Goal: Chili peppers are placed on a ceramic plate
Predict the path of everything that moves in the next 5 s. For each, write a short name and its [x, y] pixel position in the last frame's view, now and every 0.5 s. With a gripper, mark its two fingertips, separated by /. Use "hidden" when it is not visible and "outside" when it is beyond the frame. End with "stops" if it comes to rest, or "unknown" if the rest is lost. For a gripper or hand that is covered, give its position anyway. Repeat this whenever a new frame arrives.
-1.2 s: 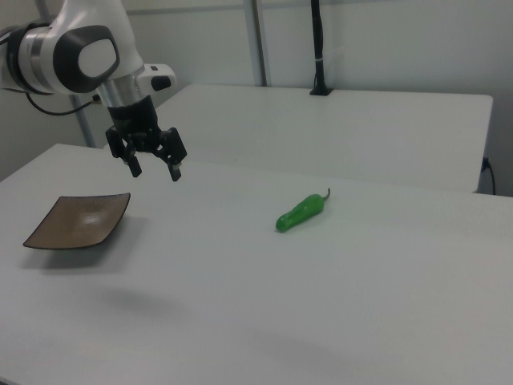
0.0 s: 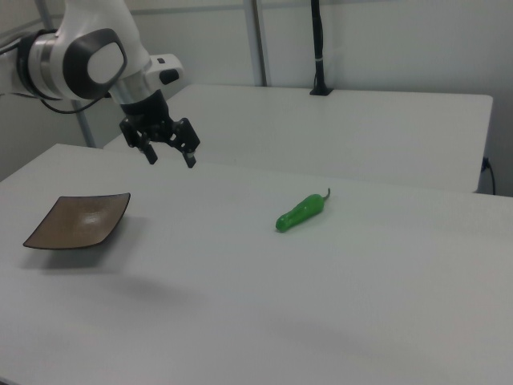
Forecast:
green chili pepper: [302, 212] [302, 212] [302, 212] [302, 212] [302, 211] [302, 211] [302, 208] [296, 201] [266, 193] [227, 185] [163, 178]
gripper: [191, 164]/[156, 162] [236, 161]/[206, 152] [274, 173]/[246, 162] [303, 191]/[276, 180] [315, 207]/[288, 196] [319, 215]/[292, 205] [313, 215]/[302, 211] [312, 202]/[302, 198] [291, 203]/[280, 199] [238, 187]/[228, 183] [177, 181]/[165, 177]

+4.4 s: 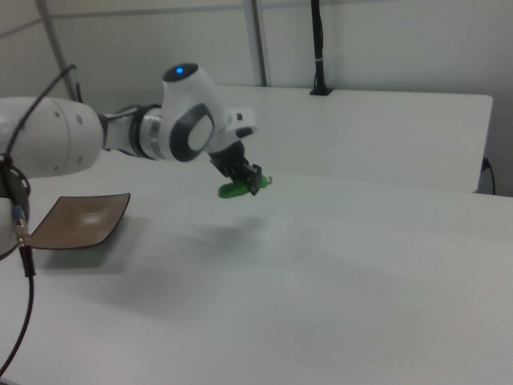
green chili pepper: [244, 187] [180, 180] [119, 178] [89, 222] [84, 229] stops
gripper: [256, 193]/[245, 189] [194, 181]/[183, 177] [132, 182]/[120, 179] [93, 199]/[77, 195] [101, 198]/[74, 191] [115, 198]/[85, 196] [133, 188]/[102, 184] [151, 186]/[119, 179] [164, 193]/[131, 186] [166, 196]/[133, 188] [169, 193]/[136, 185]

